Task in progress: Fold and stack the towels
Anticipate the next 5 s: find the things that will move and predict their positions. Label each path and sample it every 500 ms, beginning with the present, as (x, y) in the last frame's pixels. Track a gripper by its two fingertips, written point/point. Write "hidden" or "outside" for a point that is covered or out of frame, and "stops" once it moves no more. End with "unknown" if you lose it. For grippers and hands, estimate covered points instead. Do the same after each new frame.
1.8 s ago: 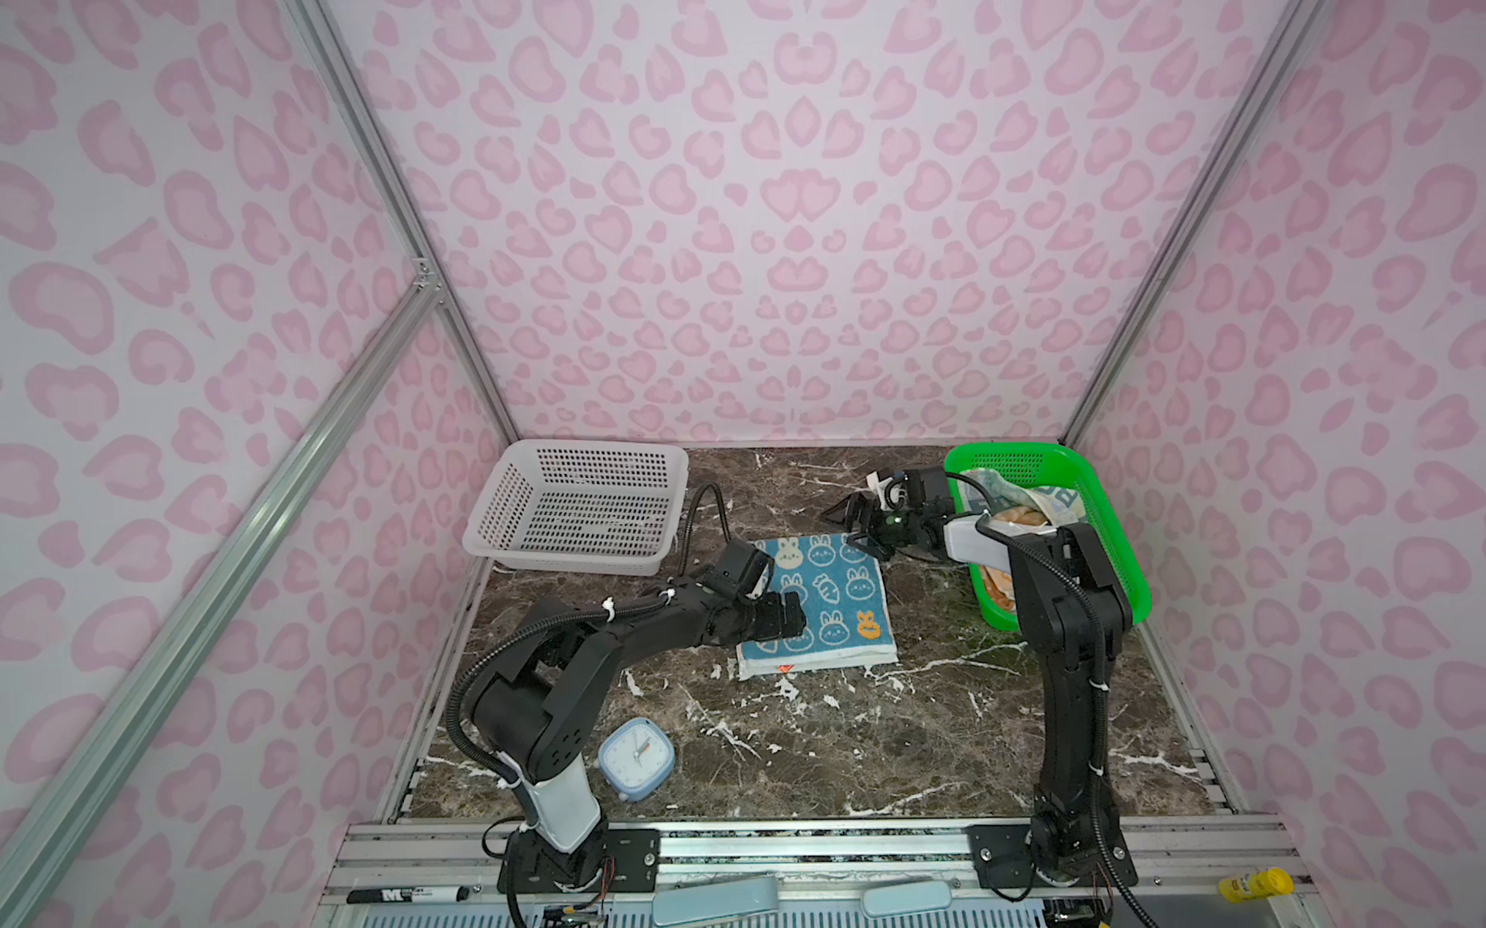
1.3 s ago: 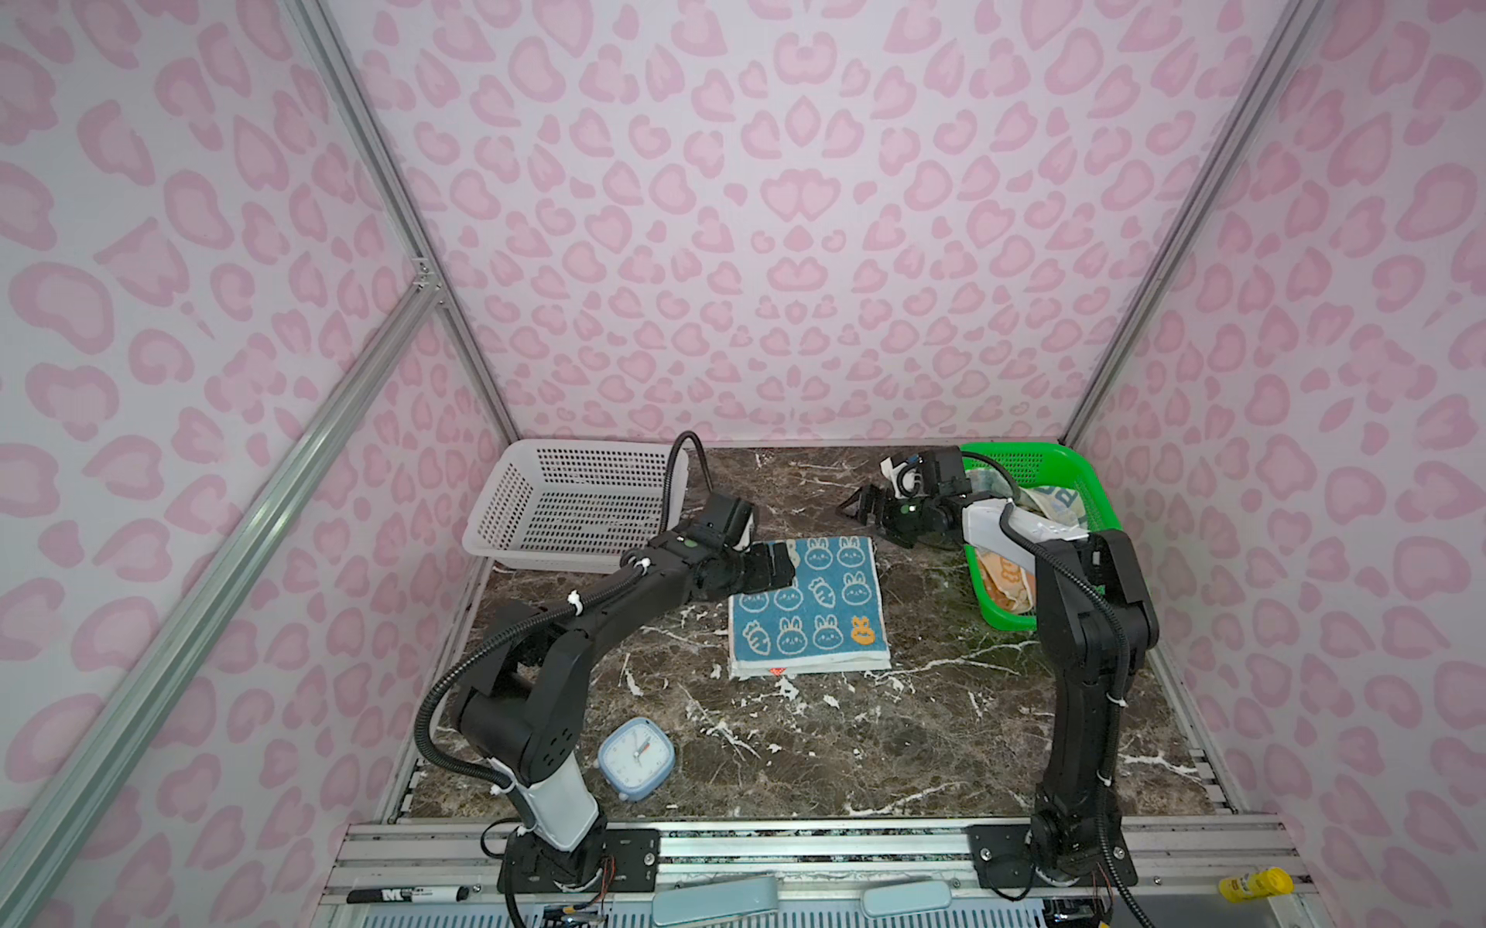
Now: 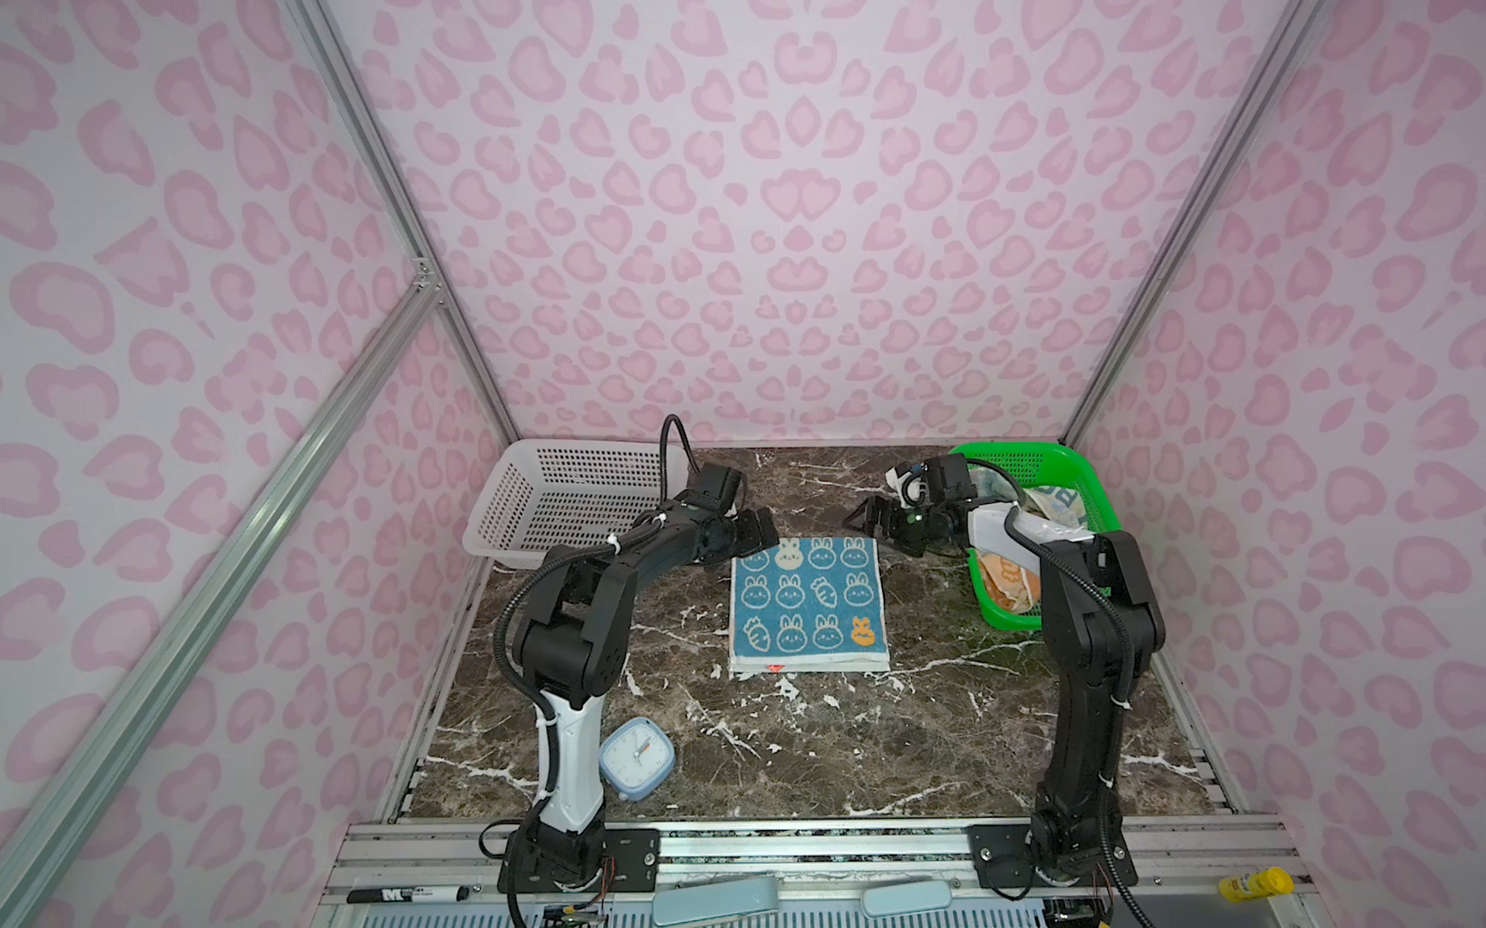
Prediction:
robot's left gripper: (734, 550)/(777, 532) (744, 548)/(789, 534) (742, 555)/(788, 542) (736, 555)/(781, 541) (727, 539)/(762, 529) (728, 542)/(747, 538) (737, 541)/(743, 540) (737, 541)/(737, 541) stops
robot's right gripper: (843, 524)/(876, 540) (861, 539)/(887, 544) (861, 542)/(872, 544) (865, 544)/(867, 544) stops

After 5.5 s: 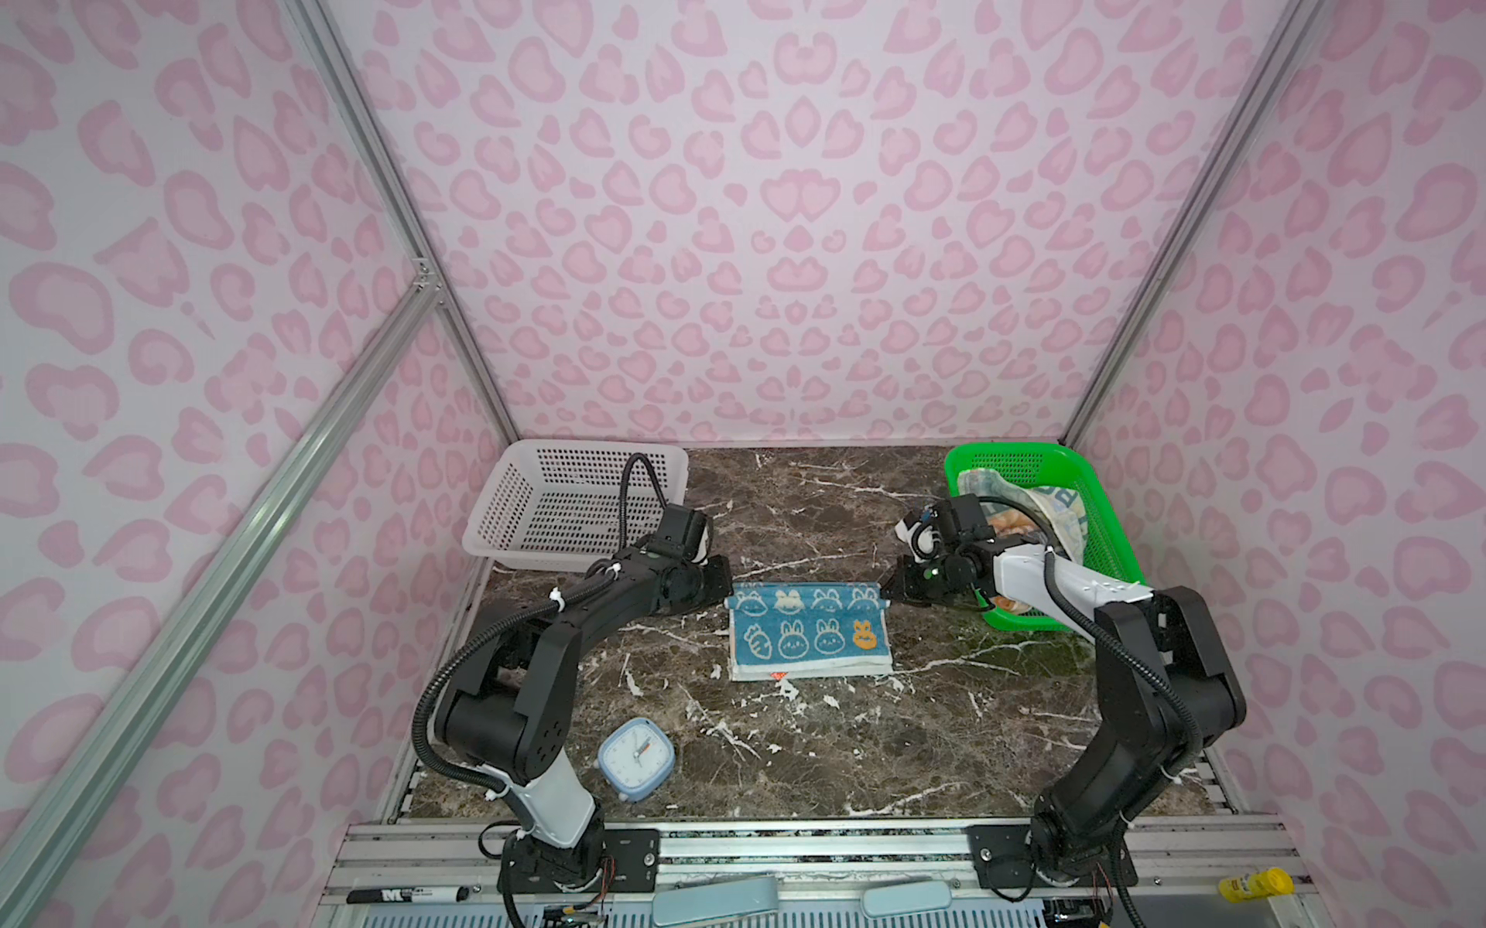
robot's left gripper: (725, 586)/(725, 586) (730, 621)/(730, 621) (726, 582)/(726, 582) (725, 592)/(725, 592) (728, 604)/(728, 604) (727, 606)/(727, 606) (720, 597)/(746, 590) (759, 591)/(787, 582) (744, 628)/(773, 621) (714, 601)/(765, 594) (722, 612)/(770, 607)
robot's right gripper: (883, 593)/(884, 593) (879, 624)/(880, 624) (871, 591)/(872, 591) (879, 597)/(880, 597) (879, 612)/(880, 612) (878, 618)/(879, 619) (864, 605)/(890, 610) (838, 612)/(869, 621) (830, 638)/(859, 644) (838, 622)/(879, 627) (851, 625)/(895, 633)

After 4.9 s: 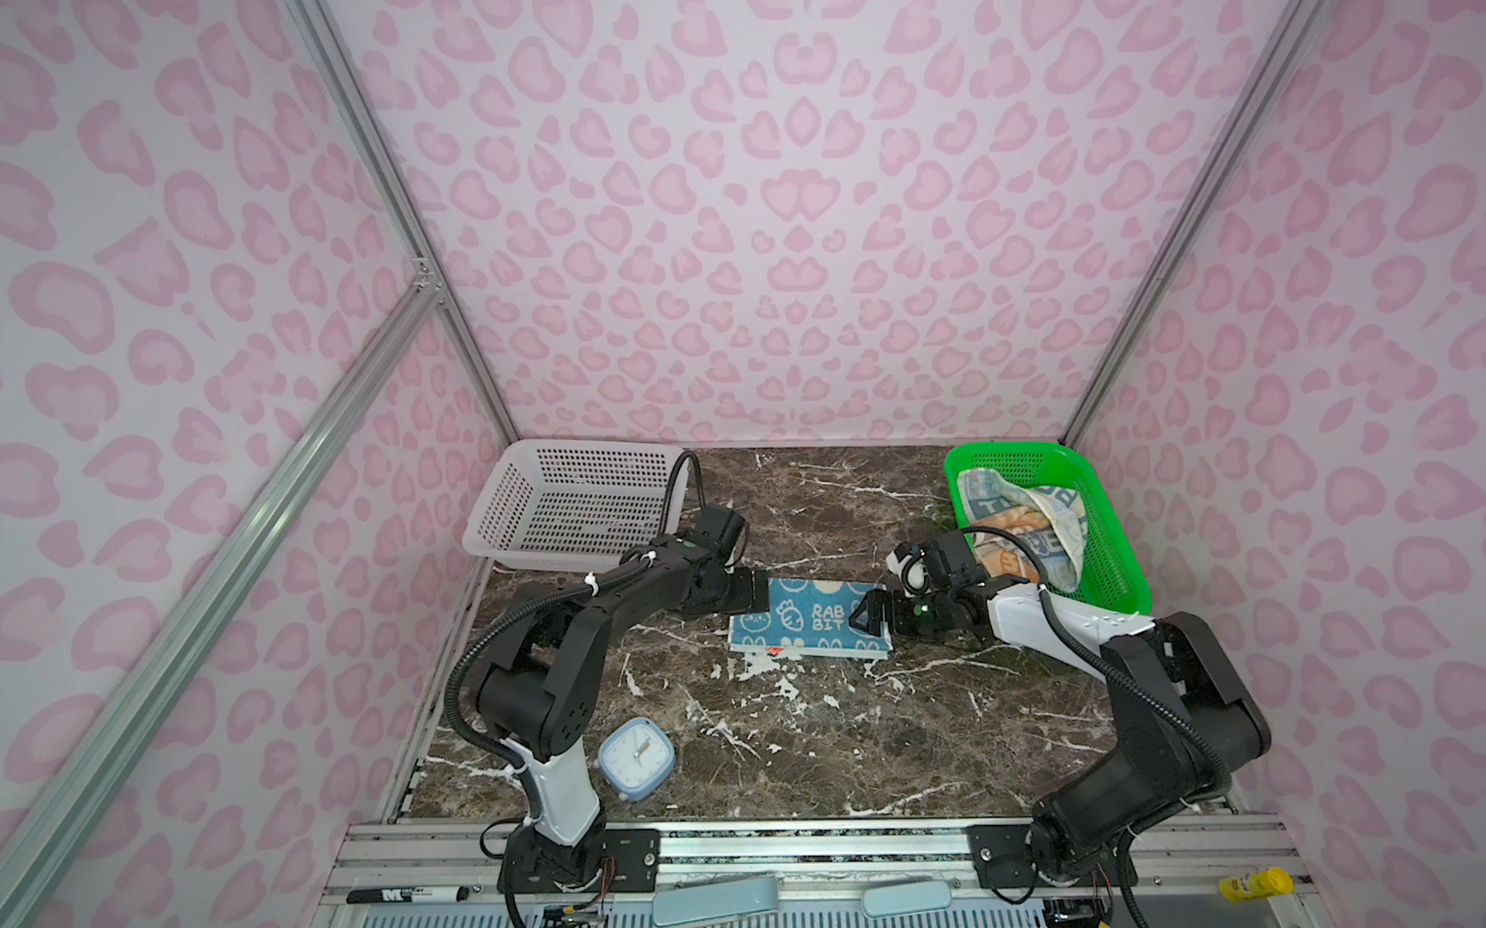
blue rabbit towel: (808, 619) (808, 619) (803, 617) (774, 580) (711, 529) (665, 507) (643, 508) (623, 516) (609, 524) (597, 523) (585, 522)
robot's left gripper: (716, 605)/(766, 599) (736, 622)/(764, 621) (748, 617)/(750, 617) (731, 565)/(732, 565) (664, 496)/(665, 496) (605, 483)/(606, 483) (574, 494)/(575, 494) (561, 515)/(562, 515) (546, 510)/(547, 510) (529, 514)/(529, 515) (522, 508)/(530, 510)
robot's right gripper: (851, 621)/(894, 629) (847, 623)/(889, 631) (825, 625)/(864, 630) (824, 622)/(864, 628) (782, 569)/(824, 570) (759, 546)/(800, 548) (755, 543)/(795, 545) (756, 543)/(796, 545) (749, 537)/(787, 537) stops

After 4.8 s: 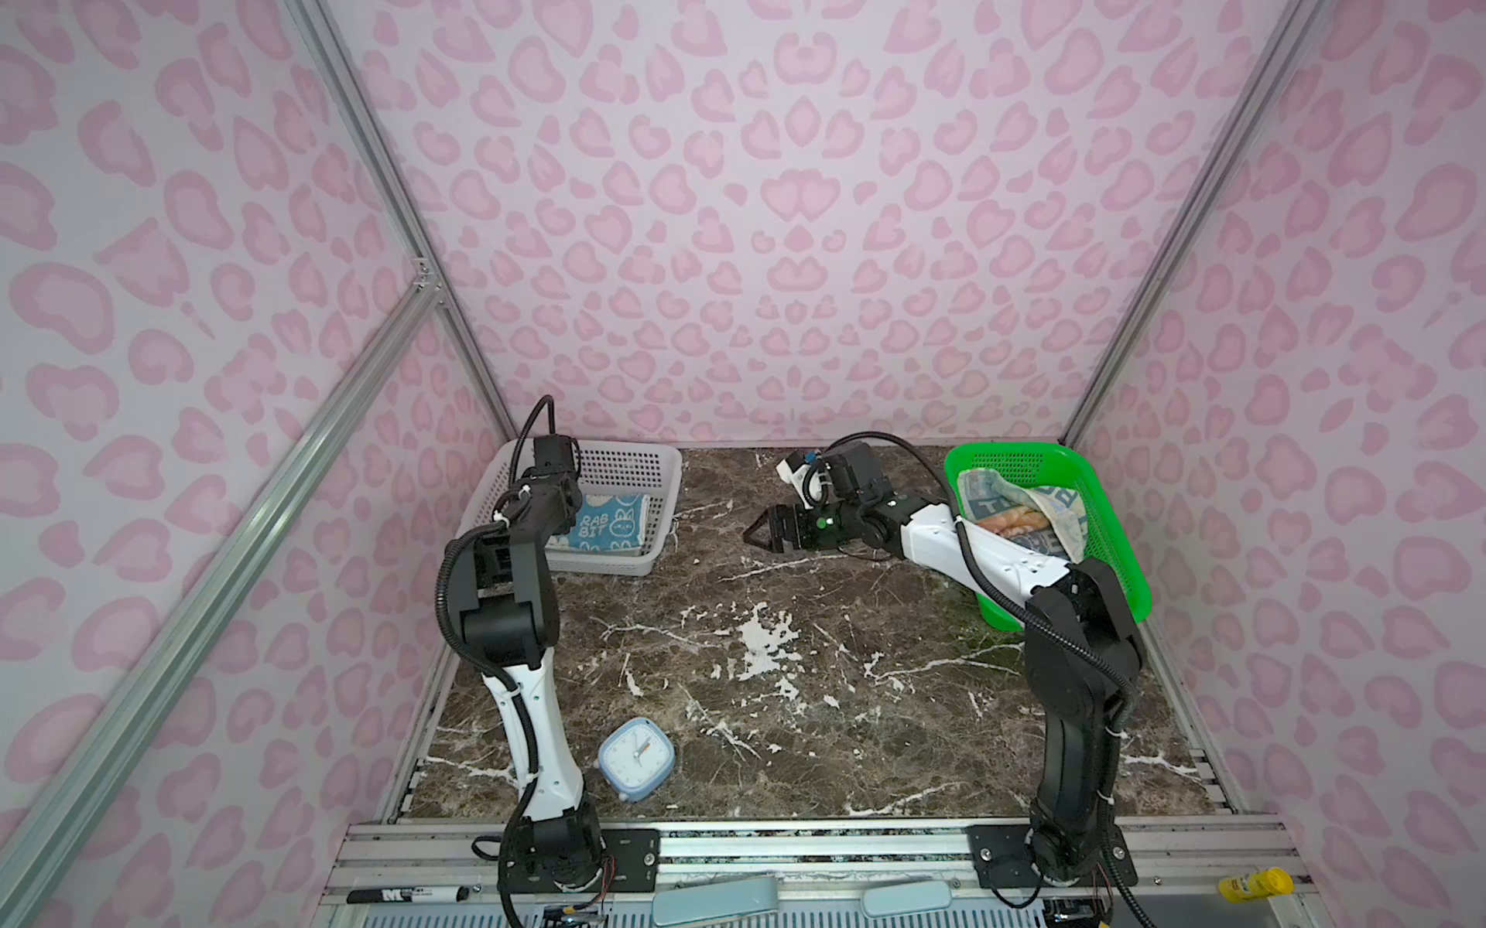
striped lettered towel: (1024, 522) (1024, 522) (1024, 522) (1024, 522) (1024, 522) (1023, 522) (1024, 528) (1021, 535) (1019, 538) (998, 529) (951, 508)
robot's left gripper: (524, 512)/(528, 513) (497, 494)/(549, 499) (573, 455)/(628, 462) (746, 489)/(799, 510) (783, 506)/(837, 526) (785, 528)/(840, 546) (787, 530)/(843, 545) (788, 532)/(844, 547) (800, 525)/(854, 542) (810, 521)/(863, 541) (788, 513)/(845, 529)
robot's right gripper: (744, 538)/(781, 536) (746, 538)/(785, 536) (806, 548)/(854, 541) (933, 539)/(990, 548) (951, 559)/(992, 567) (950, 559)/(972, 562) (953, 570)/(966, 571) (946, 532)/(1000, 543) (1023, 504)/(1071, 529) (1044, 517)/(1046, 518) (1038, 474)/(1041, 474)

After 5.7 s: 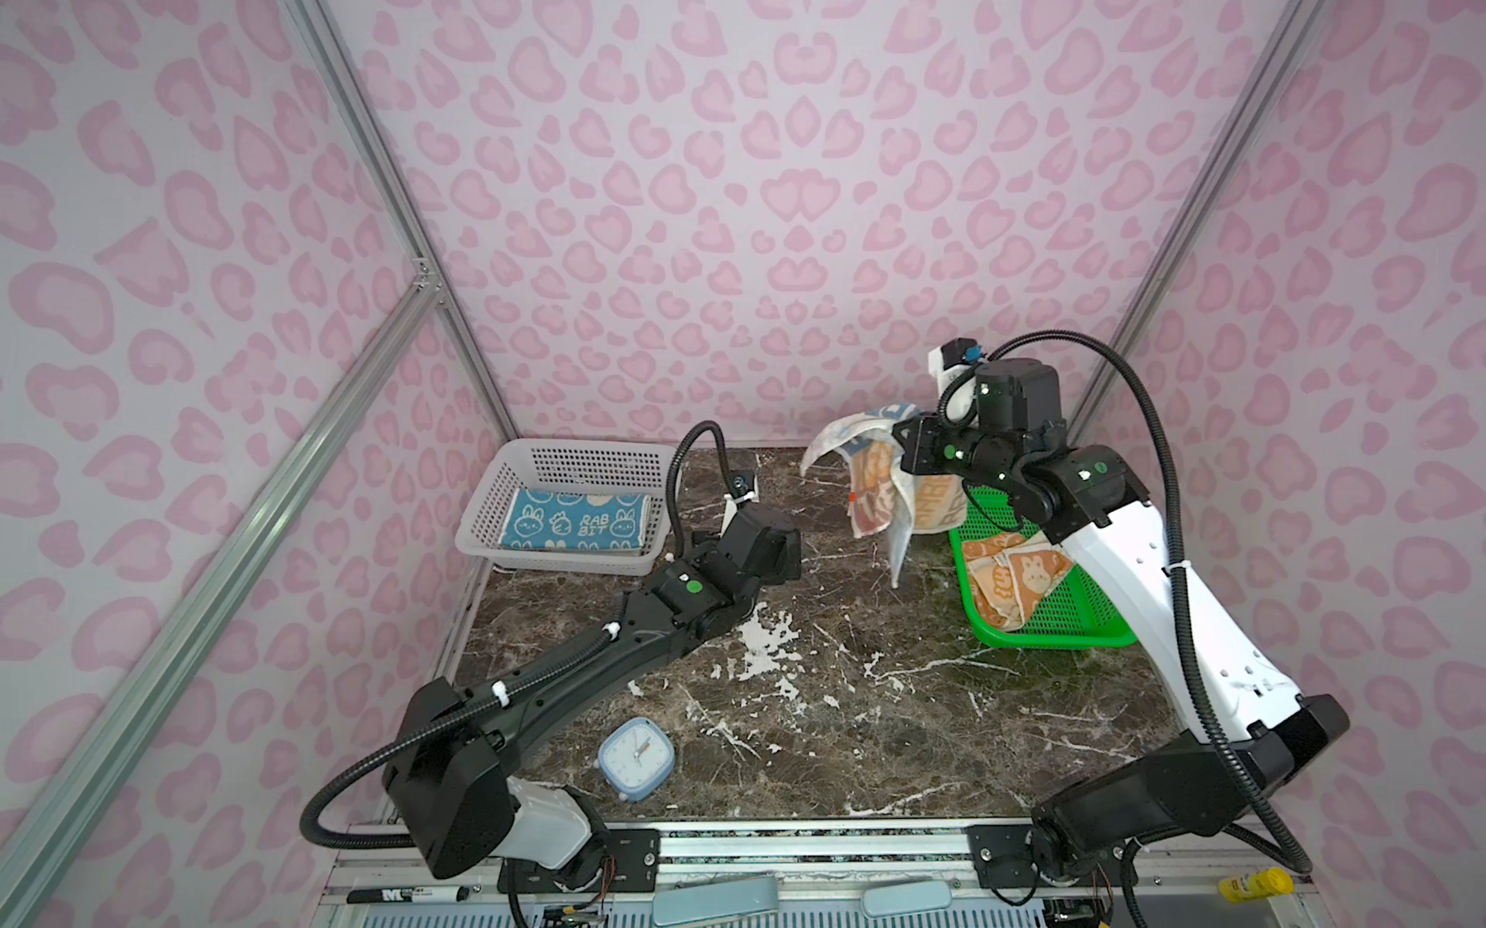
striped lettered towel: (889, 480) (852, 528) (824, 557) (821, 548) (820, 538) (820, 538) (820, 538) (820, 538) (822, 534) (827, 524) (827, 522)
robot's left gripper: (727, 534)/(788, 534) (697, 572)/(756, 567) (701, 594)/(759, 590) (702, 603)/(759, 599) (705, 606)/(762, 601) (713, 607)/(769, 603) (713, 609)/(768, 605) (713, 610)/(769, 606) (712, 609)/(768, 605) (704, 612)/(760, 608) (668, 611)/(720, 593)
robot's right gripper: (897, 429)/(899, 429) (846, 520)/(867, 525) (814, 584)/(860, 582) (811, 561)/(844, 564) (842, 544)/(867, 547) (826, 562)/(853, 563) (830, 555)/(861, 555) (837, 556)/(845, 556) (835, 485)/(836, 485) (828, 493)/(870, 498) (772, 575)/(808, 566)

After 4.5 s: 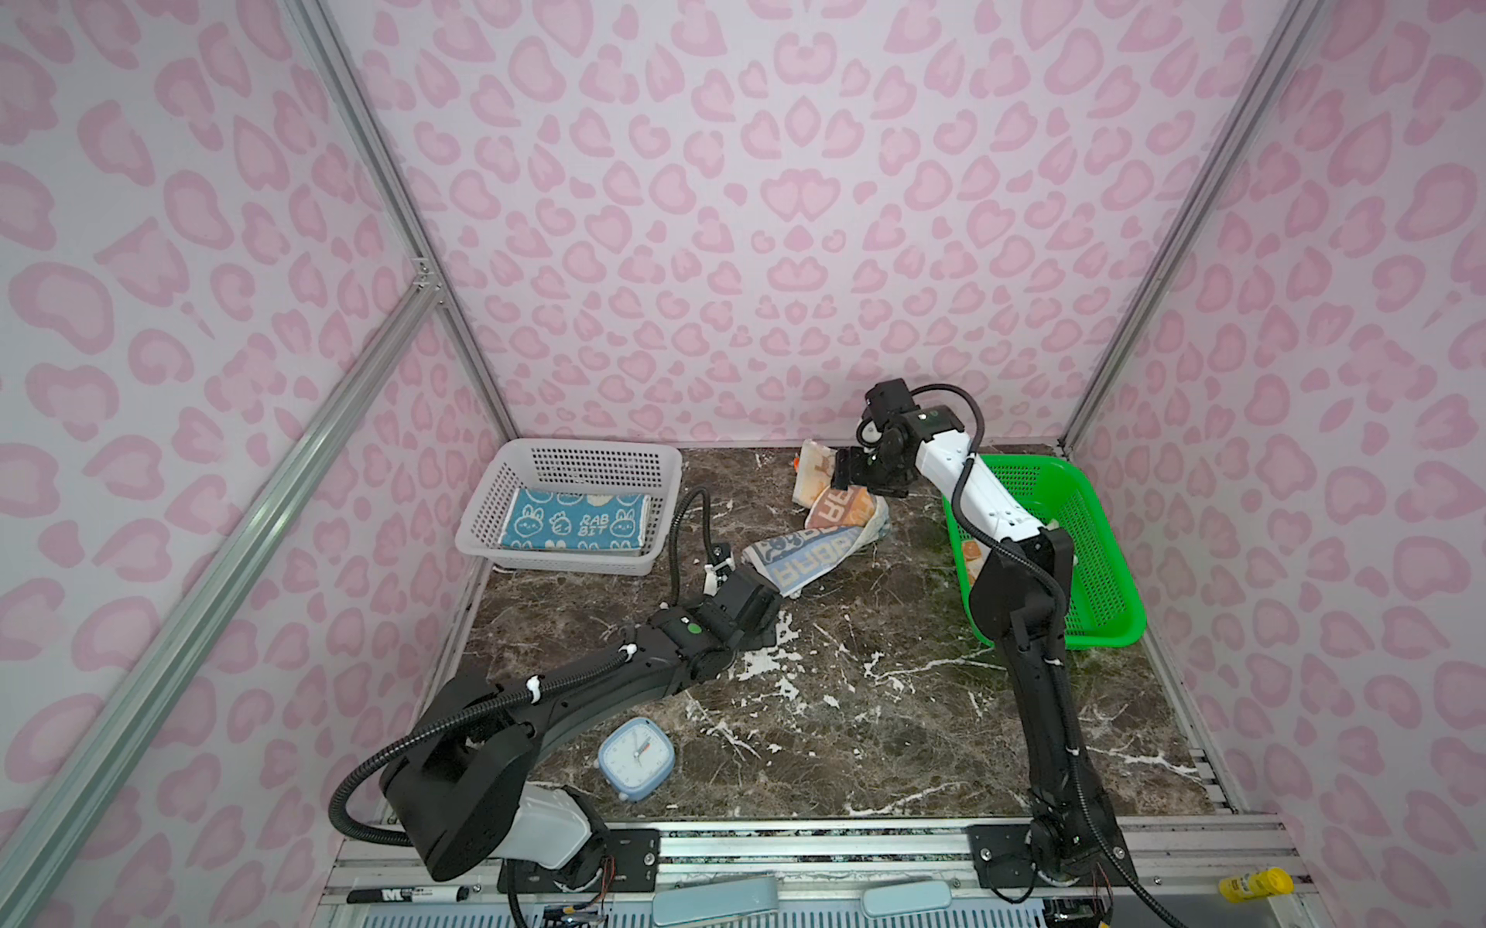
striped lettered towel: (827, 524) (827, 522) (831, 515) (831, 515) (831, 515) (835, 526) (841, 543) (846, 558) (851, 572) (841, 541) (827, 493)
robot's left gripper: (705, 613)/(761, 608) (671, 610)/(724, 593) (655, 625)/(702, 600) (660, 628)/(705, 603) (662, 628)/(707, 603) (668, 626)/(714, 603) (717, 616)/(768, 603) (750, 638)/(802, 638) (760, 638)/(794, 637) (779, 633)/(779, 633) (757, 469)/(757, 469)
robot's right gripper: (831, 485)/(870, 491) (775, 573)/(812, 565) (761, 593)/(788, 578) (780, 596)/(793, 587) (788, 593)/(791, 590) (838, 549)/(839, 548) (919, 659)/(921, 658) (898, 667)/(899, 667) (899, 670)/(901, 669) (895, 658)/(897, 658) (884, 494)/(886, 494)

